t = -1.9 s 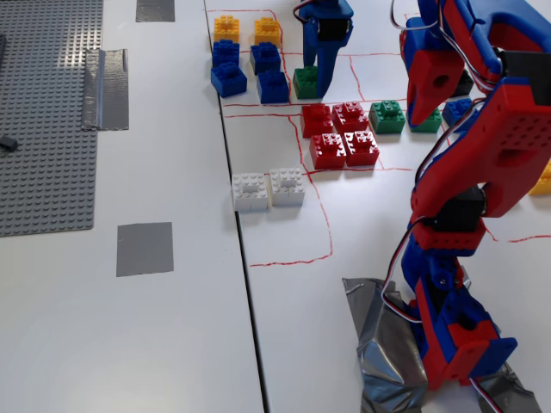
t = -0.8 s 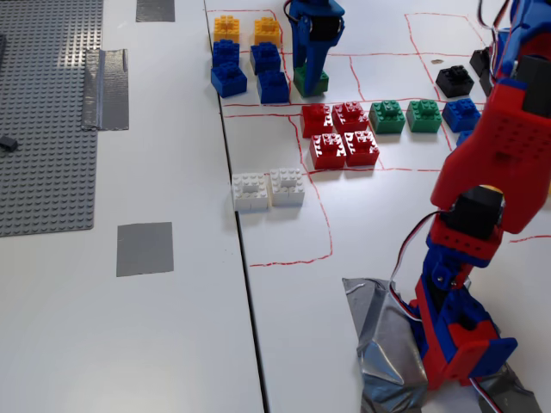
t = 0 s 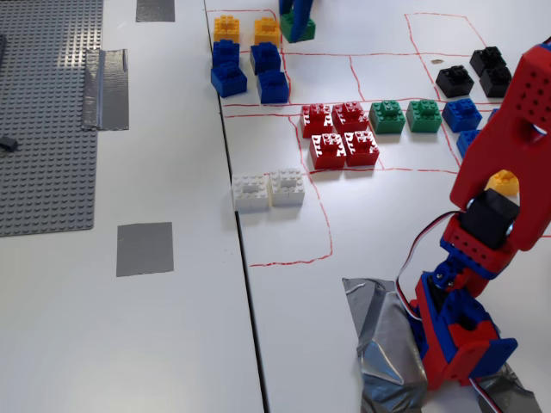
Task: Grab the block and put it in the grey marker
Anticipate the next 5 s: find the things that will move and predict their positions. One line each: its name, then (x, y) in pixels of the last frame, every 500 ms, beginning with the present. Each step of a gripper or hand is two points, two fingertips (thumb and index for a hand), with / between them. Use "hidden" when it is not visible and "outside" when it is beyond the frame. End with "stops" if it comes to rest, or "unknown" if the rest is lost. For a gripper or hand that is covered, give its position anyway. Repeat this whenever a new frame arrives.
green block: (298, 28) (215, 4) (150, 3) (140, 0) (146, 3) (152, 6) stops
yellow block: hidden hidden (541, 176) (541, 176) (541, 176) (541, 176) (541, 176) (542, 176) hidden (534, 106) (448, 97)
left gripper: (294, 40)/(286, 17) (208, 14)/(208, 0) (140, 13)/(145, 0) outside outside outside outside outside (316, 15)/(314, 9) (348, 27)/(346, 21) outside
right gripper: outside outside outside outside outside outside outside outside outside (519, 97)/(545, 121) (433, 89)/(460, 115)

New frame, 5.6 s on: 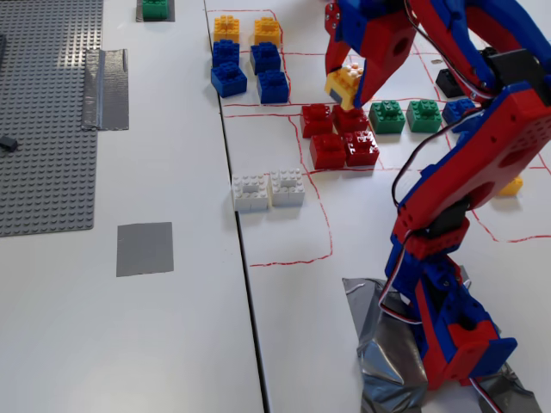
yellow block: (345, 86) (292, 125) (238, 165) (199, 194) (168, 216) (159, 231) (157, 234) (160, 238) stops
right gripper: (331, 79)/(358, 107) (274, 120)/(307, 146) (218, 162)/(256, 186) (178, 190)/(218, 213) (150, 209)/(189, 231) (140, 224)/(179, 245) (137, 225)/(176, 247) (130, 222)/(177, 247) (151, 206)/(187, 226) (215, 147)/(226, 156) (302, 81)/(310, 90)

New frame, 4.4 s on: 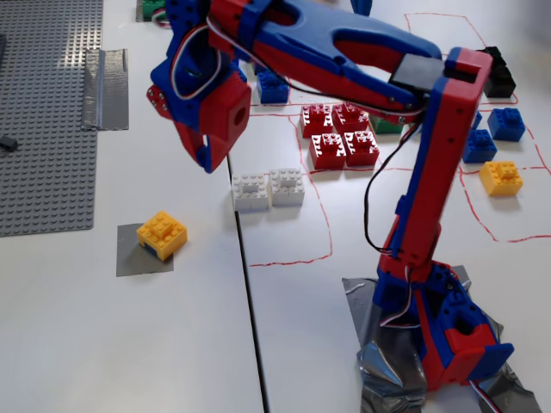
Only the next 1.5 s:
green block: hidden (339, 70) (343, 82) (343, 82)
green block: hidden (353, 57) hidden (334, 53)
right gripper: (198, 163)/(209, 172) (283, 84)/(292, 94) (379, 66)/(383, 76) (412, 82)/(416, 90)
human hand: outside (368, 53)/(350, 81) (362, 63)/(349, 89) (350, 45)/(333, 49)

